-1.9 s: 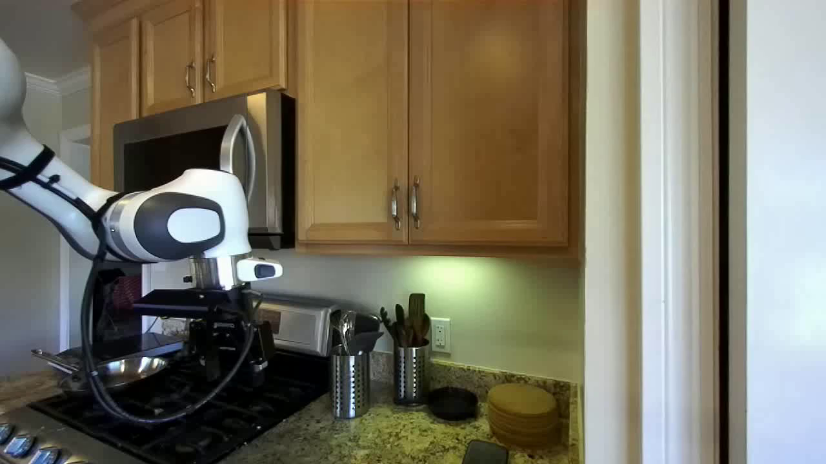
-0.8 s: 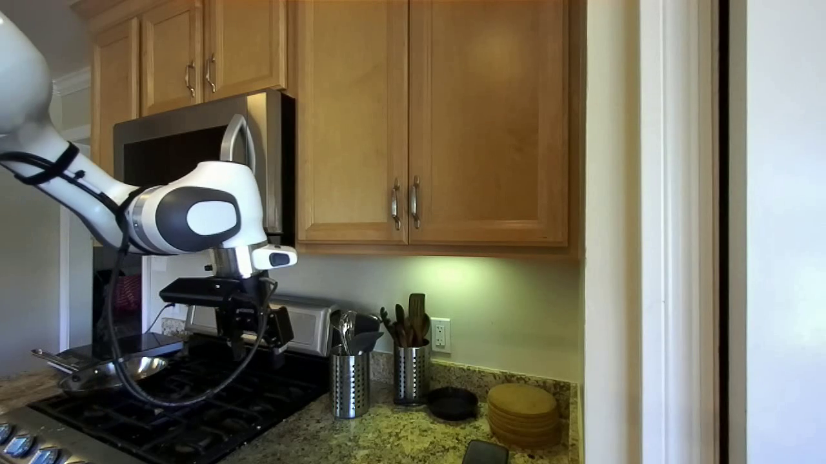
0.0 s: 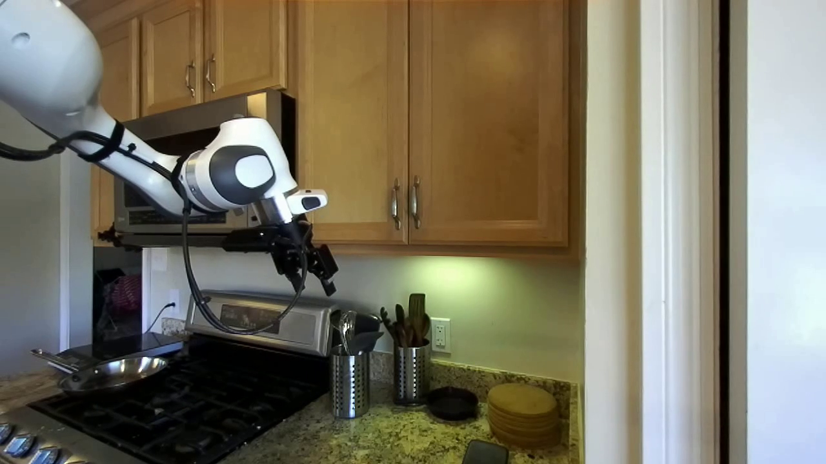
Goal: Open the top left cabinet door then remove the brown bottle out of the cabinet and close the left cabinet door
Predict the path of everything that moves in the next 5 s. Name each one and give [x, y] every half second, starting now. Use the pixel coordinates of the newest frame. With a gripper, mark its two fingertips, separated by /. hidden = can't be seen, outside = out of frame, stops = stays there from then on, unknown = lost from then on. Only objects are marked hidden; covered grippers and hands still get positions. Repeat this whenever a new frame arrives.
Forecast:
wooden cabinet door: [352, 121] [352, 121] [352, 121] [352, 121] [352, 121] [352, 121] [352, 121] [350, 121] [343, 121] [330, 121] [311, 121]
gripper: [332, 293]/[303, 290] [332, 293]/[304, 291] [353, 255]/[325, 254] [380, 226]/[352, 226] [398, 209]/[373, 209] [403, 207]/[386, 206] [401, 207]/[392, 207] [397, 207]/[391, 207] [381, 205]/[375, 206] [357, 202]/[352, 203] [304, 199]/[300, 201]

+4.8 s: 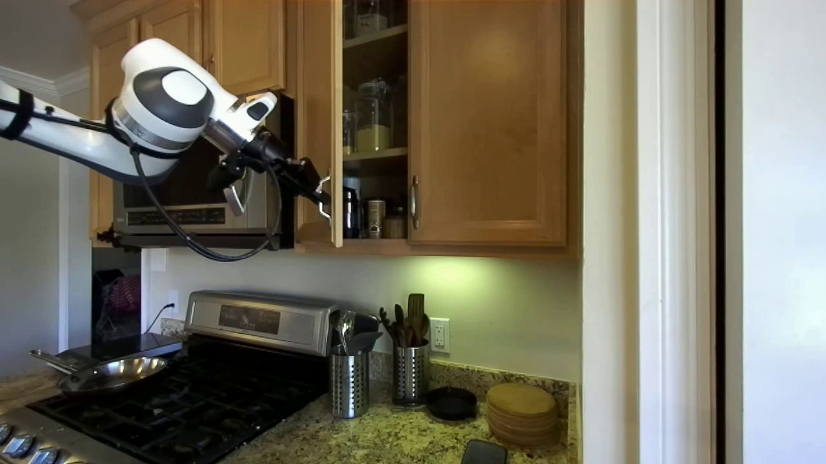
wooden cabinet door: [320, 121] [297, 122] [274, 122] [269, 122] [268, 122] [268, 122] [268, 122] [256, 122] [236, 122] [228, 122] [227, 122]
gripper: [329, 200]/[325, 202] [268, 198]/[262, 200] [239, 210]/[219, 215] [231, 224]/[205, 233] [253, 218]/[233, 226] [296, 215]/[288, 217] [308, 223]/[307, 223] [284, 227]/[284, 227] [245, 227]/[245, 227] [277, 242]/[261, 242] [293, 255]/[263, 254]

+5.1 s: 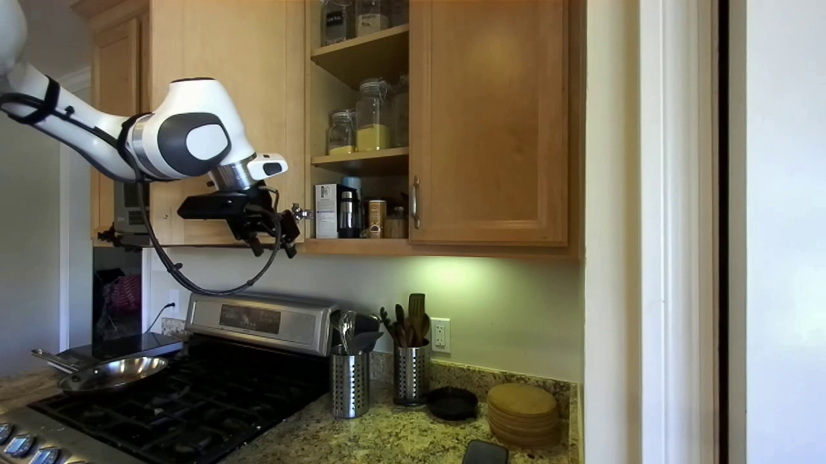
gripper: [293, 255]/[263, 254] [296, 250]/[263, 249] [330, 226]/[298, 228] [355, 215]/[324, 219] [361, 209]/[331, 214] [365, 206]/[336, 214] [374, 202]/[346, 211] [383, 208]/[356, 216] [390, 212]/[364, 219] [386, 214]/[368, 218] [385, 213]/[370, 216]

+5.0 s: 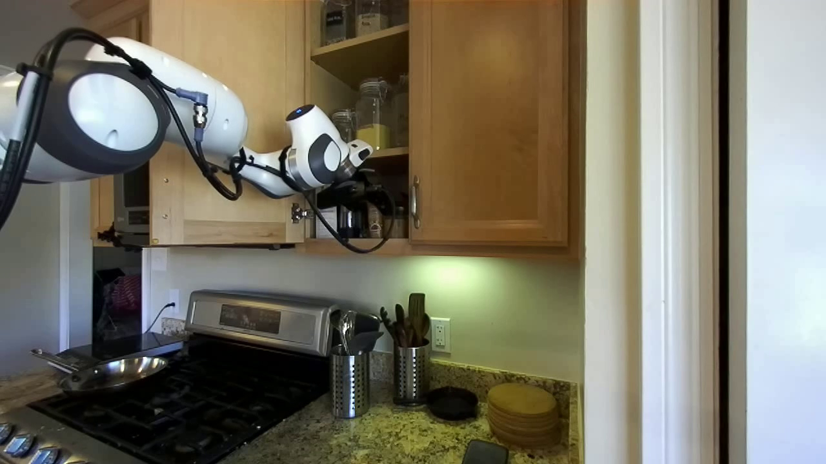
brown bottle: [377, 218] [371, 209] [360, 207] [349, 214] [342, 236] [340, 250] [338, 264] [338, 267] [338, 267] [338, 280] [338, 295]
gripper: [385, 213]/[370, 216] [379, 204]/[365, 207] [370, 193]/[356, 196] [357, 203]/[343, 205] [349, 235]/[335, 236] [347, 263]/[333, 264] [344, 258]/[329, 257] [346, 258]/[331, 257] [346, 258]/[331, 257] [346, 263]/[331, 262] [346, 279]/[331, 278]

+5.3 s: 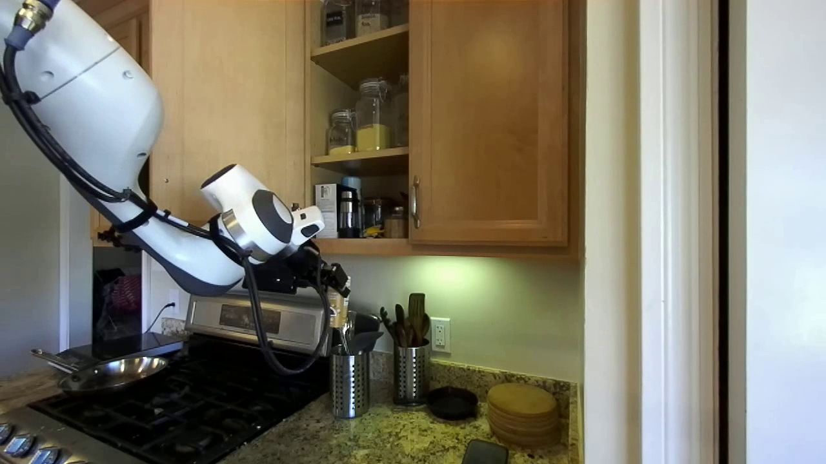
brown bottle: [338, 303] [334, 320] [331, 336] [329, 352] [326, 369] [325, 391] [325, 411] [325, 428] stops
gripper: [346, 293]/[331, 292] [338, 316]/[323, 314] [339, 328]/[324, 325] [339, 349]/[325, 346] [333, 365]/[319, 361] [330, 385]/[317, 381] [331, 412]/[318, 408] [332, 424]/[318, 418] [324, 402]/[301, 393] [321, 376]/[295, 369] [325, 371]/[299, 364]

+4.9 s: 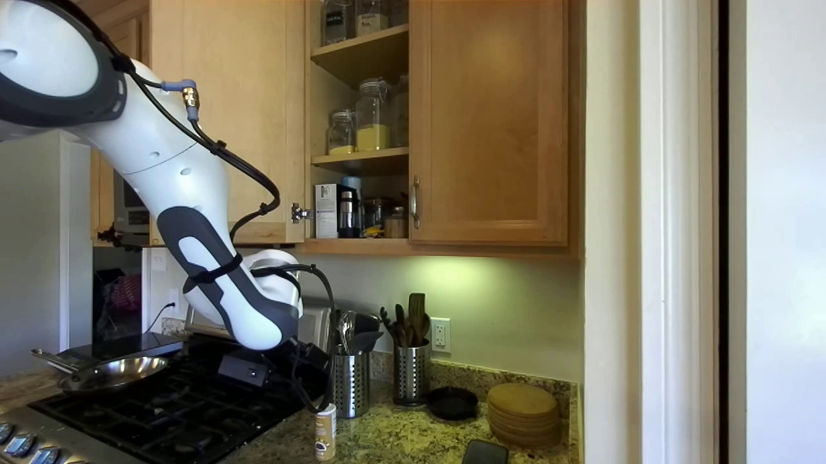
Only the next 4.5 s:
gripper: [325, 371]/[299, 364] [325, 371]/[299, 365] [325, 371]/[298, 365] [327, 355]/[299, 349] [325, 337]/[297, 329] [318, 349]/[290, 338] [314, 343]/[289, 330] [307, 327]/[284, 314] [315, 297]/[294, 285] [324, 280]/[303, 269]

